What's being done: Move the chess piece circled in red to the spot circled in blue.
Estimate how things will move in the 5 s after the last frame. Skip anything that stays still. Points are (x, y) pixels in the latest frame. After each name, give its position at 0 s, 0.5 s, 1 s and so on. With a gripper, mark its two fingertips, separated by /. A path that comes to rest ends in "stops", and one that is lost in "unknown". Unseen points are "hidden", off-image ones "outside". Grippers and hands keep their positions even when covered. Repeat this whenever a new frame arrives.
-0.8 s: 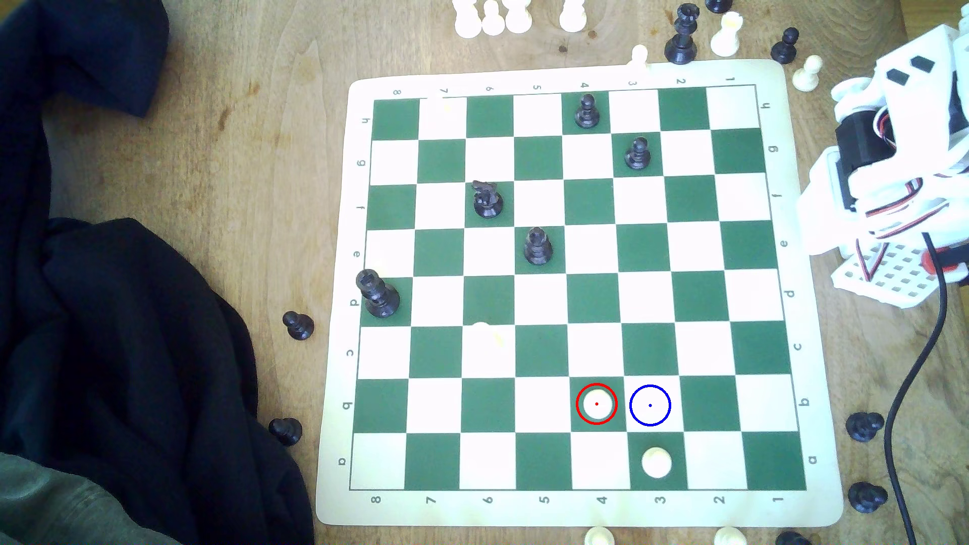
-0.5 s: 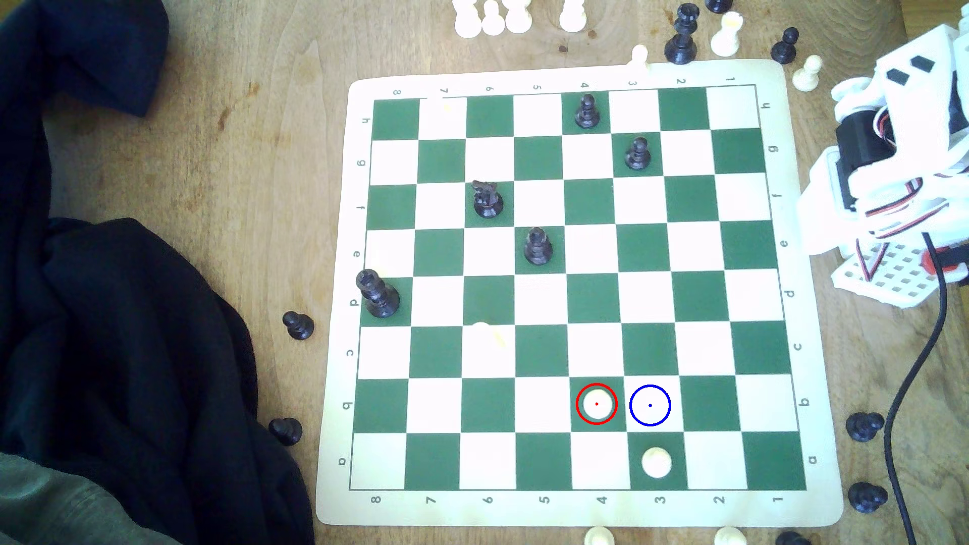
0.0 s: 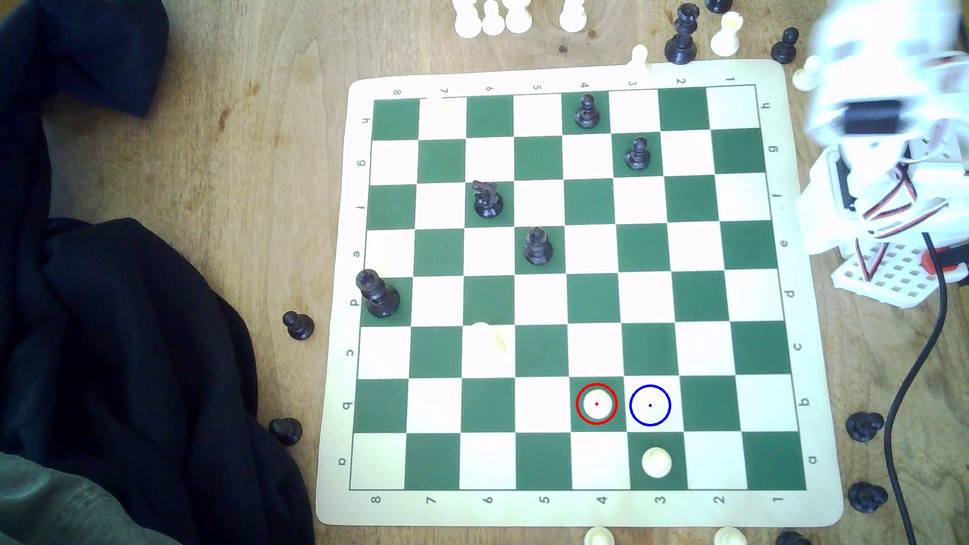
white pawn: (598, 404) (598, 404) (598, 404) (598, 404) hidden hidden hidden hidden (618, 397) hidden hidden
gripper: outside (579, 210)/(580, 211) (624, 338)/(638, 331) (620, 382)/(635, 370) (614, 399)/(631, 386) (596, 420)/(613, 406) (592, 423)/(606, 411) (589, 418)/(595, 413) (584, 414)/(590, 409) (660, 414)/(664, 408) (659, 428)/(664, 422)

